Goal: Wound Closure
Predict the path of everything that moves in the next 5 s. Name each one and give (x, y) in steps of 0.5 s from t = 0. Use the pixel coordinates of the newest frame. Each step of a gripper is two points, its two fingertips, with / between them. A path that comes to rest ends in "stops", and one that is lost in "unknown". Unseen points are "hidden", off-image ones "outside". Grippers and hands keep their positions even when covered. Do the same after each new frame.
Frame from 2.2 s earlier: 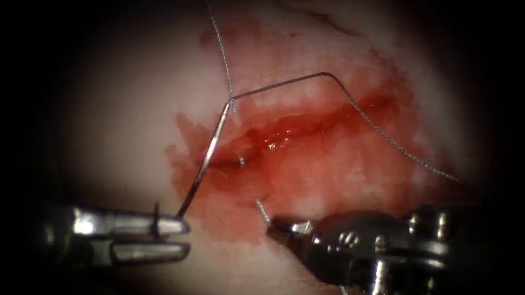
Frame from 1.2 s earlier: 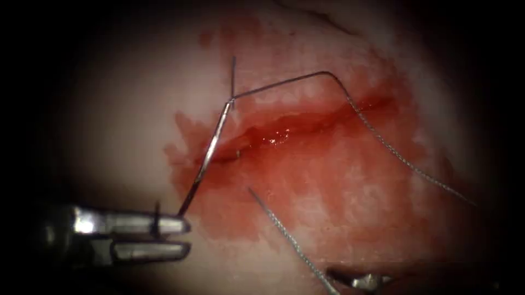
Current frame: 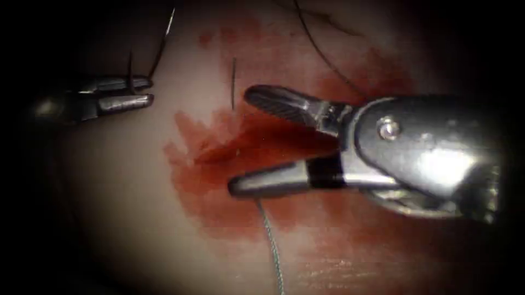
curved suture needle: (153, 57) (152, 62) (150, 66) (152, 68) (153, 70) (149, 73) (134, 79) (114, 85) (110, 109) (112, 134) (112, 146)
braided suture thread: (291, 146) (289, 147) (288, 147) (287, 147) (286, 146) (287, 146) (282, 144) (277, 143) (277, 141) (278, 137) (281, 127)
left gripper: (153, 82)/(153, 99) (151, 89)/(151, 105) (150, 94)/(150, 110) (152, 96)/(152, 112) (153, 100)/(152, 116) (148, 110)/(148, 125) (132, 86)/(137, 118) (108, 52)/(120, 102) (113, 80)/(125, 132) (121, 120)/(132, 173) (98, 142)/(107, 192)
right gripper: (244, 93)/(229, 188) (240, 61)/(221, 131) (235, 43)/(212, 91) (221, 54)/(208, 82) (207, 57)/(205, 66) (206, 49)/(204, 58) (215, 35)/(202, 66) (230, 20)/(208, 75) (243, 9)/(224, 76) (237, 13)/(221, 87) (169, 76)/(160, 126)

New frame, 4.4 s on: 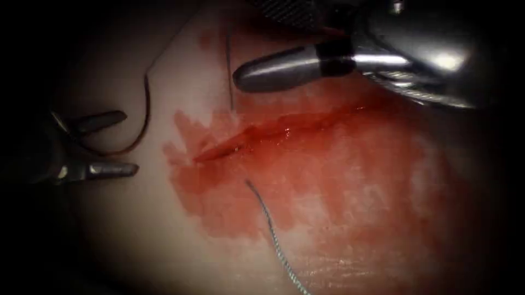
curved suture needle: (112, 131) (112, 143) (112, 156) (113, 154) (114, 152) (115, 152) (117, 151) (118, 149) (118, 149) (116, 155) (114, 156)
braided suture thread: (277, 139) (281, 129) (284, 119) (284, 119) (284, 119) (285, 119) (285, 119) (285, 119) (285, 119) (271, 119) (262, 127)
left gripper: (126, 116)/(137, 170) (103, 137)/(112, 188) (80, 159)/(87, 207) outside outside (283, 229)/(276, 292) (292, 256)/(284, 294) (322, 264)/(315, 294) (351, 273)/(349, 287) (310, 280)/(308, 289) (284, 262)/(282, 270)
right gripper: (250, 0)/(234, 79) (182, 63)/(172, 118) (114, 126)/(111, 158) (154, 107)/(152, 144) (245, 98)/(247, 150) (411, 102)/(420, 184) (413, 107)/(420, 188) (396, 114)/(402, 193) (386, 116)/(393, 195) (380, 117)/(385, 194) (254, 154)/(266, 201)

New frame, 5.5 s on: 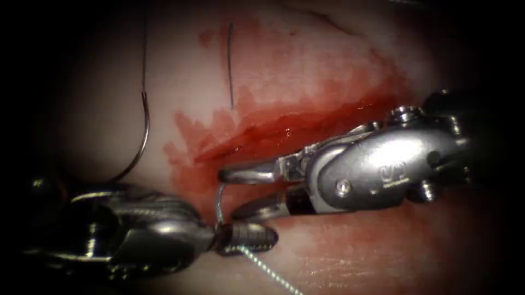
curved suture needle: (114, 156) (114, 156) (115, 157) (116, 159) (116, 159) (116, 159) (116, 159) (121, 161) (133, 162) stops
braided suture thread: (262, 139) (265, 136) (261, 146) (253, 160) (253, 160) (253, 160) (250, 161) (244, 166) (274, 169) (286, 170) (288, 169)
left gripper: (277, 236)/(276, 244) (280, 234)/(276, 247) (294, 225)/(279, 251) (312, 220)/(286, 260) (321, 242)/(297, 277) (343, 259)/(321, 290) (336, 267)/(327, 281) (291, 251)/(288, 258) (190, 196)/(187, 204) (192, 201)/(189, 208) (215, 211)/(212, 218)
right gripper: (219, 175)/(232, 216) (210, 175)/(216, 194) (207, 151)/(210, 163) (208, 118)/(210, 130) (207, 110)/(209, 122) (208, 109)/(210, 120) (205, 109)/(206, 121) (217, 107)/(219, 118) (255, 105)/(257, 116) (263, 95)/(266, 106) (240, 84)/(242, 95)

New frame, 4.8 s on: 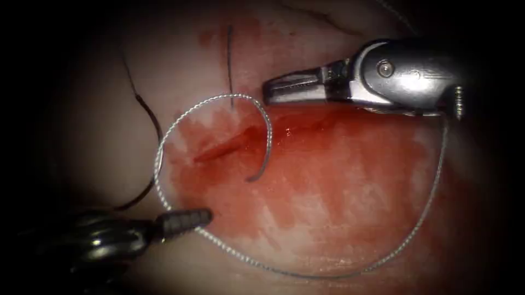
braided suture thread: (287, 170) (289, 167) (287, 141) (292, 151) (299, 172) (299, 188) (300, 184) (301, 179) (301, 175) (300, 175) (304, 180)
left gripper: (212, 215)/(209, 221) (221, 206)/(217, 213) (226, 150)/(223, 157) (262, 160)/(258, 167) (272, 202)/(269, 210) (250, 215)/(246, 223) (245, 191)/(241, 199) (239, 167)/(235, 175) (221, 154)/(217, 162) (172, 184)/(168, 192) (202, 206)/(198, 215)
right gripper: (262, 87)/(265, 98) (207, 79)/(208, 90) (218, 98)/(220, 109) (191, 118)/(193, 129) (169, 91)/(176, 153) (176, 98)/(182, 160) (174, 105)/(183, 167) (173, 111)/(183, 173) (175, 116)/(186, 179) (181, 115)/(194, 179) (172, 117)/(183, 180)

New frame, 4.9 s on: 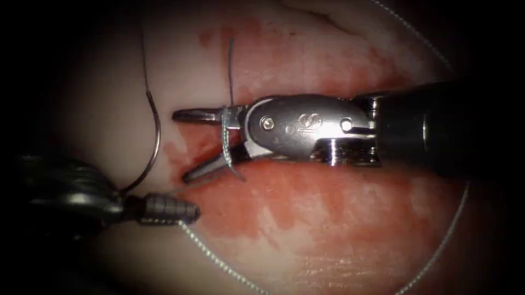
braided suture thread: (304, 179) (305, 184) (291, 176) (289, 171) (294, 168) (292, 163) (290, 160) (293, 163) (297, 167) (299, 170) (294, 166)
left gripper: (199, 211)/(194, 220) (217, 187)/(212, 196) (193, 131)/(188, 140) (184, 130)/(179, 138) (175, 143)/(171, 151) (164, 140)/(160, 147) (161, 137)/(157, 145) (179, 147)/(175, 156) (202, 162)/(197, 170) (210, 170)/(205, 178) (194, 147)/(189, 155)
right gripper: (172, 116)/(183, 179) (171, 122)/(183, 184) (172, 153)/(191, 212) (170, 167)/(196, 225) (166, 166)/(195, 224) (173, 166)/(201, 222) (178, 167)/(207, 223) (183, 147)/(205, 204) (188, 121)/(201, 179) (193, 102)/(202, 160) (189, 118)/(202, 174)

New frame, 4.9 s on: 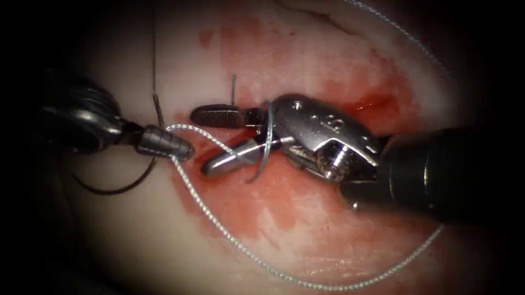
braided suture thread: (294, 167) (293, 159) (293, 155) (294, 160) (302, 170) (311, 170) (305, 167) (294, 164) (282, 160) (274, 149) (270, 132)
left gripper: (194, 151)/(189, 159) (194, 130)/(190, 138) (205, 127)/(200, 136) (220, 154)/(215, 163) (228, 179)/(223, 188) (246, 171)/(241, 179) (238, 163)/(234, 171) (224, 141)/(220, 149) (210, 118)/(206, 127) outside outside
right gripper: (190, 115)/(203, 170) (185, 133)/(200, 186) (177, 133)/(194, 186) (177, 111)/(187, 161) (203, 108)/(199, 152) (237, 91)/(222, 129) (235, 86)/(208, 122) (236, 99)/(218, 123) (237, 112)/(228, 124) (238, 138)/(233, 146) (241, 173)/(235, 182)

